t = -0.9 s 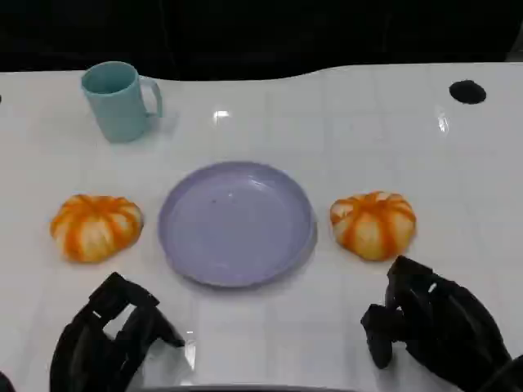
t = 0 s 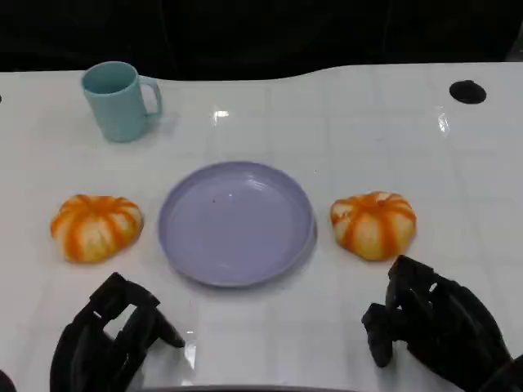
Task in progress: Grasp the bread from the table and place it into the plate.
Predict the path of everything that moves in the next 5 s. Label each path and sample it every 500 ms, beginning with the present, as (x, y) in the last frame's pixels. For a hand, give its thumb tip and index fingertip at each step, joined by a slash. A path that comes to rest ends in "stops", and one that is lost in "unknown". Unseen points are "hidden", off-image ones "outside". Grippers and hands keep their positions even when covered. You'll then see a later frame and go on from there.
orange striped bread roll: (373, 225) (373, 225) (373, 225) (373, 225) (373, 225) (373, 225) (373, 225) (378, 228) (384, 221) (354, 190) (298, 168)
right robot hand: (382, 364)/(391, 314) (382, 355)/(387, 314) (400, 291)/(369, 235) (406, 297)/(374, 216) (401, 293)/(369, 205) (389, 282)/(357, 201) (377, 272)/(346, 196) (373, 264)/(346, 208) (371, 255)/(355, 209) (339, 227)/(330, 179) (287, 208)/(275, 158)

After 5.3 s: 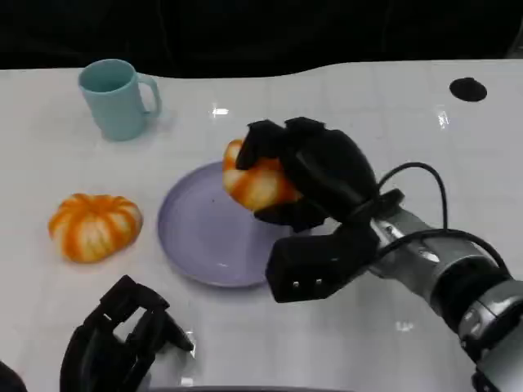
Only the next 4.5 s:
orange striped bread roll: (263, 175) (249, 189) (242, 233) (249, 236) stops
right robot hand: (256, 214)/(239, 167) (242, 230)/(224, 182) (243, 249)/(209, 190) (237, 239)/(208, 160) (277, 234)/(249, 162) (322, 259)/(312, 212) (364, 315)/(375, 273) (385, 350)/(399, 301) (390, 364)/(402, 314) (393, 372)/(403, 321)

